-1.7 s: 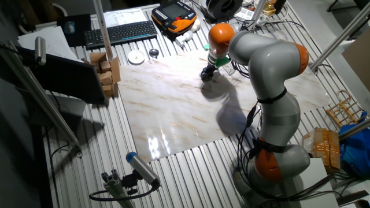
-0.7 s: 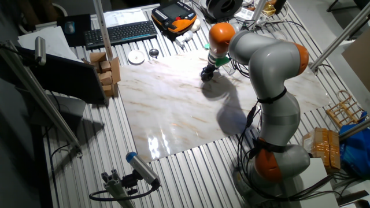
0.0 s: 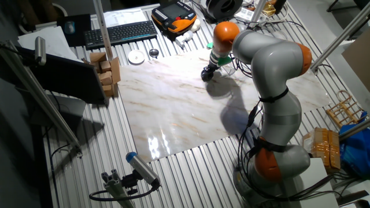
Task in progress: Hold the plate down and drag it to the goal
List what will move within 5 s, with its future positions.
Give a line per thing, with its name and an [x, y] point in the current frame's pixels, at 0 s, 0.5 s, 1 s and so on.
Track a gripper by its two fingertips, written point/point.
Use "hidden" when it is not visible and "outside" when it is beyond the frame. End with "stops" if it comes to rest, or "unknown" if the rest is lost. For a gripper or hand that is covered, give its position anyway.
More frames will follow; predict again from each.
small round metal plate: [207, 75] [207, 75] [207, 75] [207, 75] [208, 75] [209, 75] [211, 74] [214, 73] stops
gripper: [209, 74]/[209, 74] [209, 74]/[209, 74] [209, 74]/[209, 74] [209, 74]/[209, 74] [210, 73]/[210, 73] [211, 73]/[211, 73] [214, 72]/[214, 72] [216, 71]/[216, 71] [217, 71]/[217, 71] [215, 70]/[215, 70] [209, 73]/[209, 73]

